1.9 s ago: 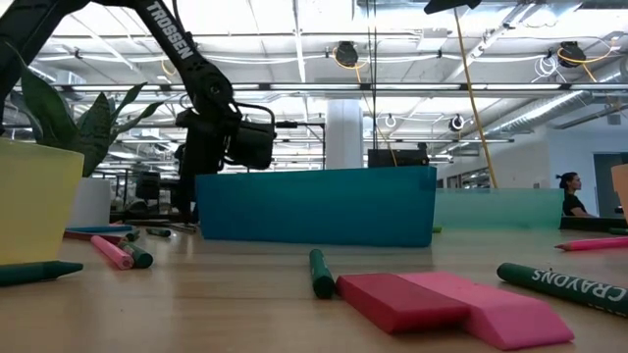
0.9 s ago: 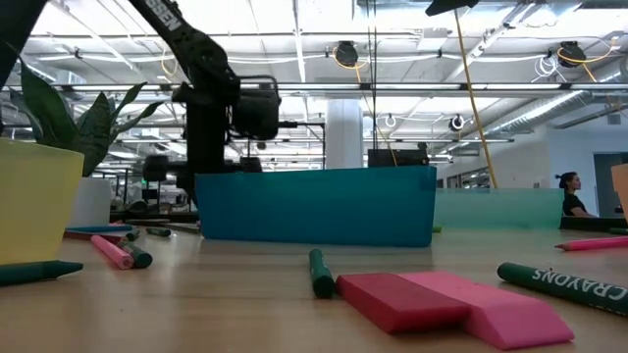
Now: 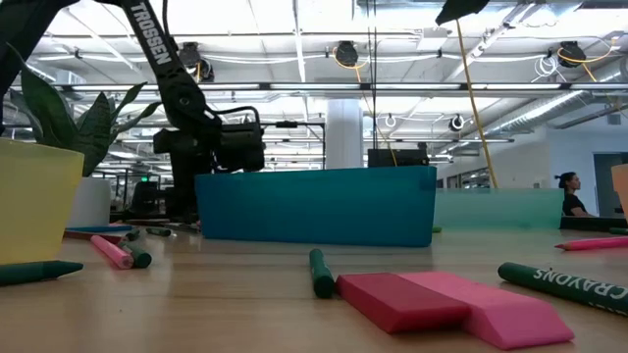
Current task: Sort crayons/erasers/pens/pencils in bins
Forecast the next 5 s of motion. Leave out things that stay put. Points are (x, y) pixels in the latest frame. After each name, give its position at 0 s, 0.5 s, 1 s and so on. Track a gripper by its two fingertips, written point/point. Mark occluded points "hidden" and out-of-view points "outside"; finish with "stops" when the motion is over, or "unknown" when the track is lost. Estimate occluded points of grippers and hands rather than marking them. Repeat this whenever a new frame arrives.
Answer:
dark green pencil: (172, 227) (172, 227) (169, 226) (164, 224) (157, 223) (162, 221) (162, 221) hidden hidden hidden hidden
robot's left gripper: (195, 224)/(205, 224) (193, 231)/(203, 231) (198, 232)/(200, 232) (197, 209)/(199, 209) (204, 170)/(204, 170) (179, 200)/(190, 202) (180, 203)/(189, 205) (166, 220)/(174, 223) (167, 226)/(168, 227) (242, 156)/(243, 156) (361, 38)/(362, 37)
robot's right gripper: (443, 11)/(436, 23) (425, 15)/(420, 29) (414, 32)/(412, 43) (421, 40)/(420, 53) (415, 63)/(413, 76) (381, 85)/(382, 100) (380, 84)/(381, 98) (381, 84)/(381, 97) (385, 81)/(382, 93) (404, 7)/(399, 27) (390, 16)/(385, 37)

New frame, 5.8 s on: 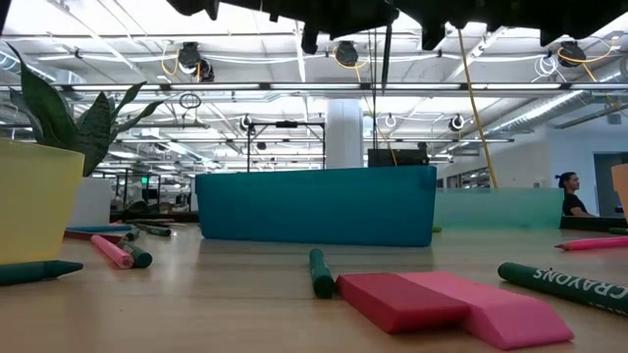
dark green pencil: (388, 40) (390, 41) (392, 34) (394, 35) (394, 46) (421, 91) (448, 136) (469, 173) hidden hidden hidden
robot's left gripper: (394, 15)/(396, 13) (394, 15)/(395, 13) (396, 6)/(397, 4) (397, 6)/(398, 4) (392, 24)/(396, 19) (295, 48)/(307, 34) (268, 53)/(280, 43) (257, 78)/(271, 73) (244, 110)/(260, 105) (239, 119)/(258, 112) (229, 178)/(256, 175)
robot's right gripper: outside outside outside outside (387, 6)/(386, 7) (403, 72)/(403, 72) (442, 151)/(442, 151) (451, 177)/(451, 176) (455, 206)/(454, 205) (437, 172)/(437, 167) (412, 108)/(412, 108)

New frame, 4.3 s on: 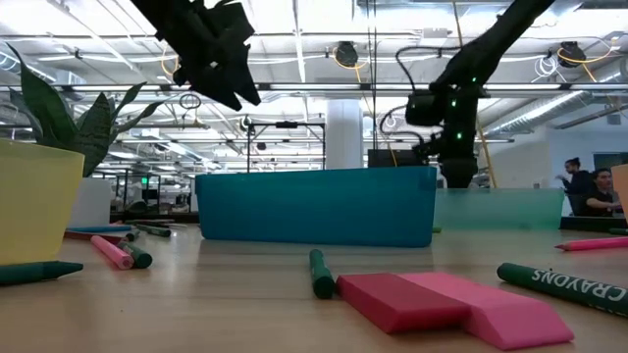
robot's left gripper: (242, 109)/(260, 103) (229, 159)/(252, 155) (226, 197)/(252, 196) (233, 209)/(247, 209) (246, 218)/(256, 218) (213, 220)/(223, 222) (197, 204)/(207, 208) (192, 202)/(203, 202) (193, 223)/(203, 222) (188, 210)/(199, 211) (180, 223)/(203, 223)
robot's right gripper: (453, 201)/(452, 197) (417, 121)/(417, 119) (406, 99)/(406, 100) (406, 101)/(404, 102) (412, 105)/(409, 106) (415, 93)/(413, 95) (418, 95)/(415, 97) (422, 99)/(419, 101) (416, 94)/(414, 97) stops

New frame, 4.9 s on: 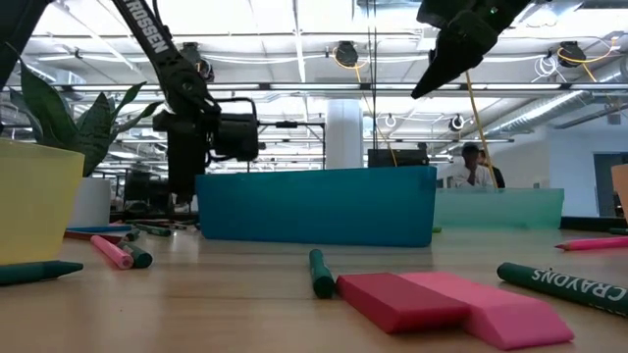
robot's left gripper: (176, 220)/(201, 220) (189, 229)/(199, 228) (193, 227)/(197, 226) (201, 195)/(201, 195) (196, 204)/(211, 203) (196, 222)/(209, 222) (193, 229)/(195, 230) (191, 224)/(193, 224) (182, 226)/(195, 225) (188, 223)/(202, 224) (195, 232)/(197, 232)

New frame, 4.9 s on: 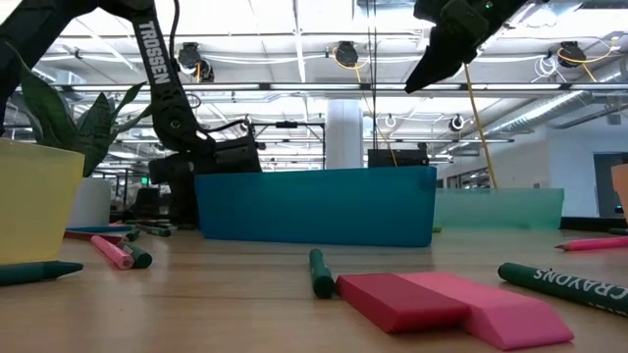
red pencil: hidden hidden hidden (320, 79) (326, 27) (331, 4) (329, 1) (333, 15) (423, 94) (483, 149) hidden
robot's left gripper: (195, 232)/(197, 232) (204, 223)/(206, 223) (221, 184)/(224, 184) (311, 107)/(313, 106) (345, 9)/(346, 6) outside outside outside (280, 5)/outside (272, 8)/outside (260, 41)/(274, 24)
robot's right gripper: (408, 85)/(407, 90) (407, 85)/(407, 90) (412, 65)/(411, 71) (404, 43)/(402, 53) (382, 13)/(377, 41) outside outside outside (408, 79)/(408, 79) (460, 142)/(459, 141) (449, 186)/(448, 186)

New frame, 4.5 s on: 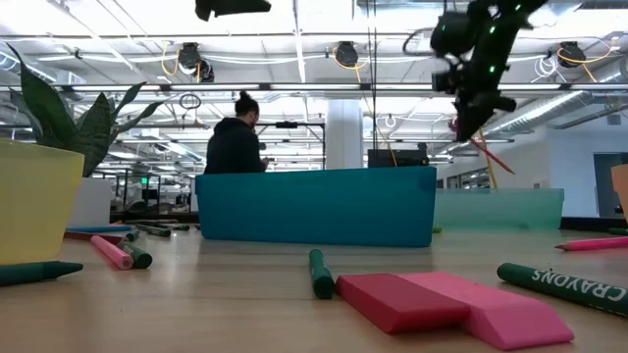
pink pencil: (608, 243) (608, 243) (608, 243) (608, 243) (608, 243) (608, 243) (594, 232) (577, 217) (543, 177) (474, 158) hidden
robot's left gripper: (272, 8)/outside (260, 41)/(274, 24) (244, 89)/(261, 77) (287, 77)/(301, 60) (285, 71)/(299, 55) (285, 70)/(298, 52) (281, 76)/(294, 59) (281, 76)/(294, 59) (280, 77)/(293, 60) (280, 81)/(294, 65) (277, 88)/(290, 78)
robot's right gripper: (460, 142)/(459, 141) (449, 186)/(448, 186) (441, 205)/(436, 199) (461, 139)/(449, 137) (558, 179)/(523, 177) (603, 243)/(557, 231) (589, 263)/(586, 262) (531, 225)/(529, 224) (485, 166)/(484, 165) (431, 145)/(431, 145) (426, 184)/(426, 183)

